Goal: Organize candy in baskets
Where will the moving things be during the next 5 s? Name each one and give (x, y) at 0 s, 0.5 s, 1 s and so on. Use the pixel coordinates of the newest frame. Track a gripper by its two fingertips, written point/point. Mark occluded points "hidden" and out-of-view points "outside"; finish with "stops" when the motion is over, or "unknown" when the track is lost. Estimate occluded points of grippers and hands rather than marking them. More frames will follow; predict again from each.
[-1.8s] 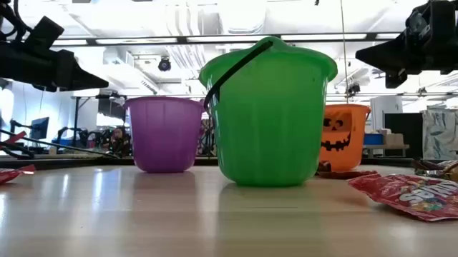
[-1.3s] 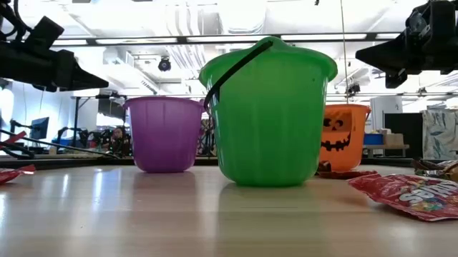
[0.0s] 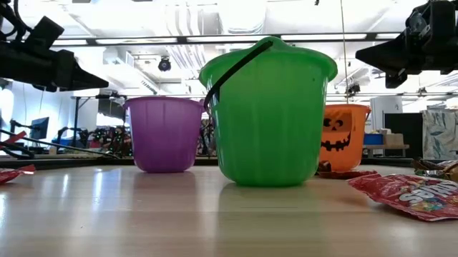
brown and orange candy packet: (441, 166) (441, 166) (441, 166) (441, 166) (441, 166) (441, 166) (441, 166) (442, 165) (440, 156) (406, 94) (342, 52)
robot's left gripper: (103, 83)/(106, 83) (104, 82)/(106, 83) (106, 17)/(104, 10) outside (106, 4)/outside (108, 2)/outside outside outside outside stops
robot's right gripper: (355, 64)/(355, 64) (355, 64)/(355, 64) (356, 51)/(356, 51) (394, 99)/(395, 99) outside outside outside outside outside (413, 103)/(415, 105) (320, 39)/(322, 41)

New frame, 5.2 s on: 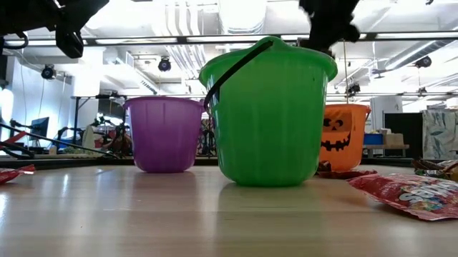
brown and orange candy packet: (313, 49) (329, 94) hidden hidden hidden hidden hidden hidden hidden hidden hidden
robot's left gripper: outside outside outside outside (114, 3)/outside (119, 25)/(117, 15) (34, 75)/(29, 68) outside (19, 150)/(16, 147) (20, 143)/(19, 138) (10, 162)/(13, 166)
robot's right gripper: (309, 60)/(311, 61) (320, 96)/(321, 96) (320, 95)/(323, 95) (321, 88)/(324, 88) (332, 63)/(334, 64) (360, 43)/(360, 44) (387, 32)/(387, 34) (395, 45)/(394, 47) (426, 85)/(420, 94) (444, 80)/(432, 98) (442, 80)/(432, 98)

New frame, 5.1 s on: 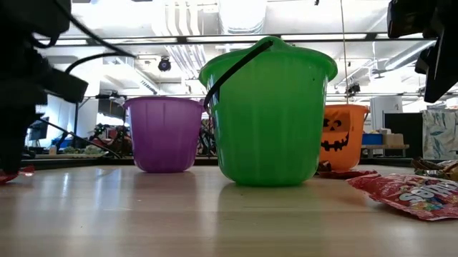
red Skittles packet: (10, 174) (10, 176) (17, 156) (105, 43) (152, 7) (162, 50) (168, 79) (169, 85) (169, 91) (170, 94) hidden
robot's left gripper: (6, 167)/(8, 174) (5, 178)/(6, 183) (24, 154)/(23, 154) (124, 41)/(123, 39) outside (177, 57)/(178, 56) (172, 72)/(173, 72) (172, 77)/(174, 77) (173, 83)/(175, 83) (173, 89)/(176, 89) (172, 90)/(176, 90)
robot's right gripper: (442, 80)/(432, 98) (441, 80)/(431, 98) (441, 80)/(431, 98) (436, 80)/(426, 98) (433, 78)/(423, 96) (428, 77)/(419, 95) (425, 74)/(416, 94) (423, 74)/(414, 93) (422, 74)/(413, 93) stops

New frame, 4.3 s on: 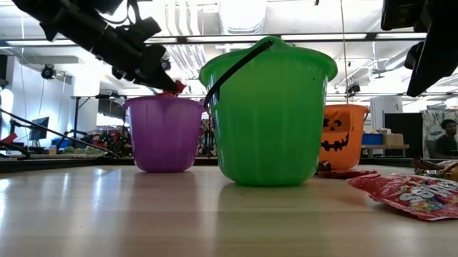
brown wrapped chocolate bar: (434, 166) (434, 166) (434, 166) (434, 166) (434, 166) (434, 166) (434, 166) (434, 166) (434, 166) (435, 162) (423, 125)
robot's left gripper: (174, 88)/(175, 88) (172, 89)/(176, 89) (171, 86)/(176, 86) (174, 52)/(177, 50) (166, 19)/(168, 12) (164, 6)/outside (159, 2)/outside (159, 2)/outside (159, 3)/outside stops
robot's right gripper: (421, 73)/(412, 93) (420, 72)/(411, 91) (419, 71)/(412, 92) (424, 96)/(432, 107) (438, 122)/(454, 121) (446, 143)/(457, 137) (456, 158)/outside (453, 173)/(457, 163) (454, 171)/(457, 166) outside (429, 128)/(429, 128)

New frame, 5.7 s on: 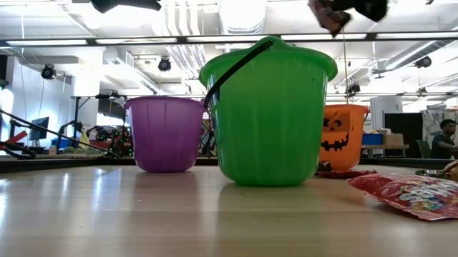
brown wrapped chocolate bar: (328, 15) (330, 50) (332, 86) hidden hidden hidden hidden hidden hidden hidden hidden
robot's left gripper: (158, 6)/outside (158, 6)/outside (158, 7)/outside (158, 7)/outside (157, 11)/(158, 4) (157, 12)/(158, 5) (157, 12)/(158, 5) (157, 12)/(158, 5) (155, 12)/(157, 3) (116, 25)/(116, 10) outside
robot's right gripper: (328, 13)/(328, 13) (317, 58)/(317, 58) (328, 87)/(328, 87) (333, 102)/(333, 102) (331, 116)/(331, 116) (330, 121)/(330, 121) (335, 129)/(335, 129) (335, 130)/(335, 130) (334, 111)/(337, 111) (336, 68)/(341, 71) (340, 43)/(343, 50)

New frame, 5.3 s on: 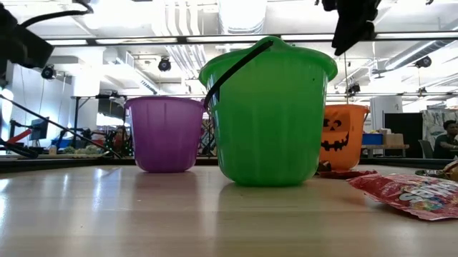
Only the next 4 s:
small red wrapped candy: hidden hidden hidden hidden hidden (7, 107) hidden hidden (240, 2)
robot's left gripper: outside outside outside outside outside (58, 71)/(62, 65) outside outside outside
robot's right gripper: (335, 47)/(337, 54) (332, 50)/(334, 57) (333, 49)/(334, 56) (333, 49)/(334, 56) (333, 49)/(334, 56) (333, 48)/(334, 55) (334, 16)/(330, 27) outside/(322, 7) (328, 11)/(321, 20)

